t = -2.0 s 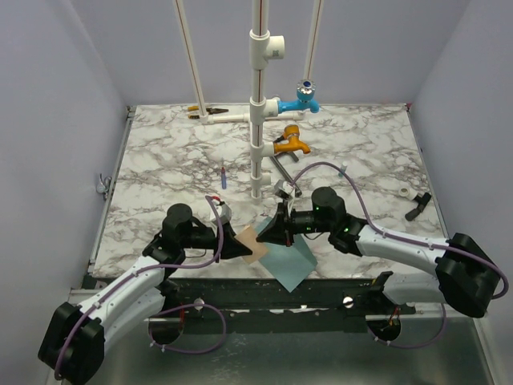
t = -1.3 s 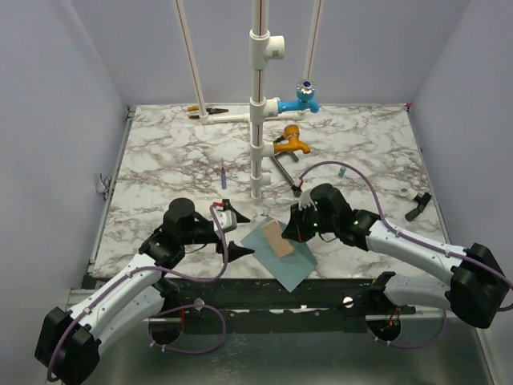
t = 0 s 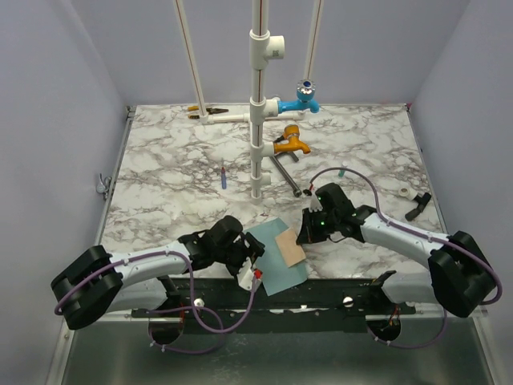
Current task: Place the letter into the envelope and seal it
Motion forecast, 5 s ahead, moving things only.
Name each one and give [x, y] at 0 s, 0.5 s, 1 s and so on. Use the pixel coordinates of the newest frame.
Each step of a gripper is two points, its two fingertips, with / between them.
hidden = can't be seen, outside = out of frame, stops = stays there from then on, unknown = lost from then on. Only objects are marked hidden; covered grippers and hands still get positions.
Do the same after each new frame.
tan folded letter: [290, 247] [288, 248] [285, 249] [283, 249] [280, 247] [277, 243] [275, 238] [274, 233] [271, 234] [269, 237] hidden
teal envelope: [277, 256] [277, 256] [277, 256] [277, 256] [278, 251] [278, 246] [278, 239] [277, 234] [275, 235] [272, 239] [265, 241]
robot's left gripper: [265, 247]/[253, 266] [266, 248]/[255, 265] [267, 247]/[257, 264] [268, 246]/[257, 262] [267, 241]/[257, 257] [266, 237]/[256, 253] [263, 233]/[253, 248] [256, 224]/[246, 240] stops
robot's right gripper: [297, 242]/[297, 242] [293, 245]/[293, 245] [290, 250]/[290, 250] [288, 251]/[288, 251] [283, 250]/[283, 250] [277, 249]/[283, 247] [269, 235]/[281, 233] [270, 234]/[286, 225] [260, 226]/[275, 217] [263, 246]/[271, 235] [256, 247]/[263, 237]

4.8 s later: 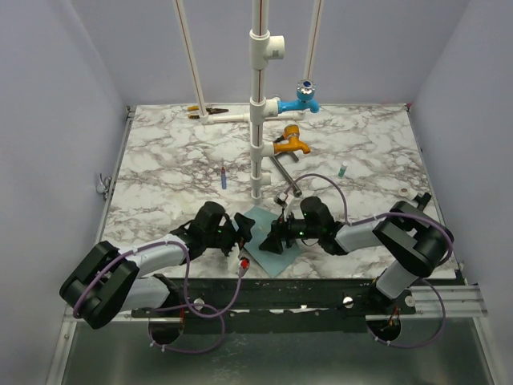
robot's left gripper: [255, 222]/[245, 238] [256, 225]/[246, 239] [251, 228]/[238, 247] [251, 223]/[240, 244] [256, 220]/[245, 240] [259, 217]/[248, 238] [262, 222]/[250, 241] [261, 225]/[250, 246] [252, 214]/[251, 242] [228, 201]/[244, 229] [197, 185]/[221, 201]
robot's right gripper: [259, 247]/[267, 237] [252, 241]/[261, 231] [265, 231]/[279, 224] [273, 239]/[287, 232] [264, 230]/[280, 225] [257, 227]/[272, 222] [259, 227]/[274, 222] [275, 216]/[295, 210] [326, 188]/[354, 189] [340, 168]/[364, 168] [337, 168]/[356, 168]

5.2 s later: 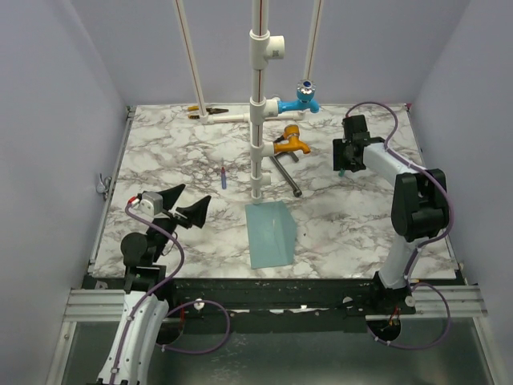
green and white glue stick: [342, 170] [342, 170] [304, 191] [257, 218] [244, 224] [237, 225] stops
robot's left gripper: [184, 184]/[209, 194] [184, 185]/[207, 194] [206, 195]/[225, 213] [235, 216]/[243, 248] [242, 219]/[245, 244] [244, 225]/[246, 237] [245, 228]/[245, 231] [243, 226]/[244, 230] [242, 225]/[243, 229] [242, 224]/[243, 229] [240, 230]/[241, 234]
robot's right gripper: [338, 169]/[353, 169] [341, 169]/[345, 169] [341, 155]/[346, 155] [254, 216]/[257, 211] [233, 226]/[235, 221] [234, 225]/[237, 220] [235, 225]/[237, 220] [242, 225]/[254, 205] [241, 222]/[243, 219] [245, 224]/[247, 220] [265, 215]/[268, 212]

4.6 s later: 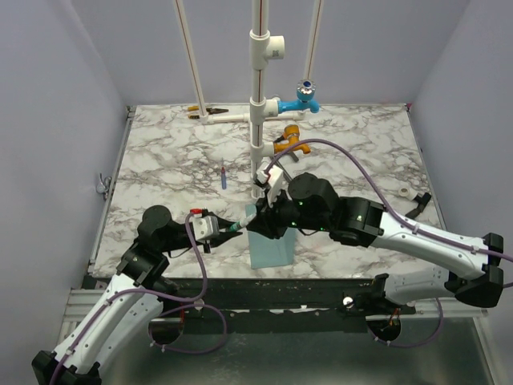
green and white glue stick: [238, 225] [237, 227] [236, 228] [236, 228] [236, 228] [236, 229] [235, 233] [235, 234] [234, 234] [247, 229] [242, 235]
robot's left gripper: [241, 226]/[242, 231] [240, 229]/[241, 234] [239, 229]/[240, 233] [239, 229]/[240, 233] [239, 229]/[240, 233] [238, 227]/[239, 232] [237, 230]/[237, 235] [237, 232]/[237, 236] [236, 232]/[237, 237] [234, 223]/[236, 251] [236, 226]/[238, 241]
robot's right gripper: [249, 223]/[251, 219] [273, 215]/[277, 212] [316, 232]/[320, 231] [321, 219]/[325, 219] [313, 219]/[328, 219] [272, 236]/[293, 220] [238, 258]/[253, 229] [233, 240]/[244, 223] [233, 234]/[234, 232] [249, 229]/[251, 225] [242, 238]/[243, 233]

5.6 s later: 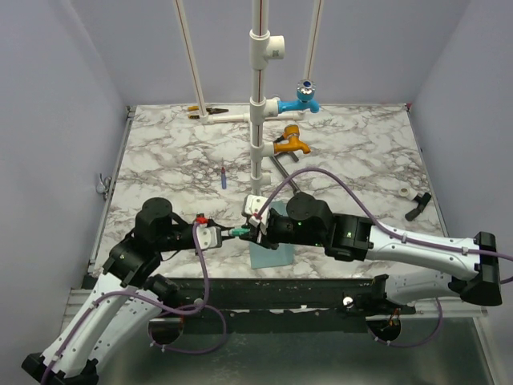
green and white glue stick: [239, 232] [224, 212] [221, 210] [230, 222] [241, 236] [241, 236] [238, 233] [233, 222] [235, 215] [238, 208] [236, 212]
robot's left gripper: [235, 232]/[236, 234] [216, 207]/[216, 208] [210, 194]/[216, 214] [223, 214]/[231, 244] [234, 229]/[236, 245] [236, 235]/[237, 246] [231, 234]/[232, 236] [215, 212]/[215, 214] [207, 201]/[207, 202] [190, 183]/[210, 206] [223, 199]/[230, 219]
robot's right gripper: [239, 235]/[241, 230] [222, 213]/[225, 210] [219, 206]/[221, 204] [239, 226]/[240, 222] [241, 238]/[241, 233] [241, 238]/[241, 233] [237, 236]/[238, 231] [223, 216]/[225, 213] [219, 211]/[221, 209] [236, 207]/[237, 203] [236, 214]/[236, 210]

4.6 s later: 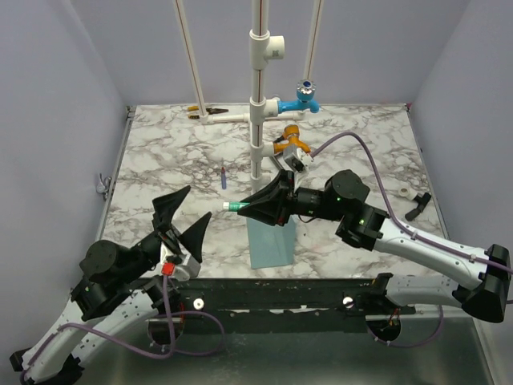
green and white glue stick: [238, 206] [236, 213] [237, 215] [237, 216] [237, 215] hidden [257, 241] [267, 253] [268, 241] [266, 222] hidden
robot's left gripper: [193, 188]/[212, 212] [225, 202]/[230, 219] [236, 216]/[238, 225] [239, 220]/[239, 222] [237, 219]/[238, 222] [246, 223]/[246, 227] [257, 240]/[257, 245] [265, 252]/[265, 256] [266, 245]/[266, 249] [264, 222]/[266, 225] [266, 236]/[269, 238]
robot's right gripper: [238, 208]/[239, 204] [236, 215]/[236, 211] [233, 220]/[233, 215] [232, 223]/[232, 218] [238, 221]/[248, 195] [264, 211]/[287, 197] [280, 230]/[302, 216] [286, 234]/[310, 224] [283, 237]/[304, 223] [285, 224]/[311, 219] [284, 231]/[309, 227]

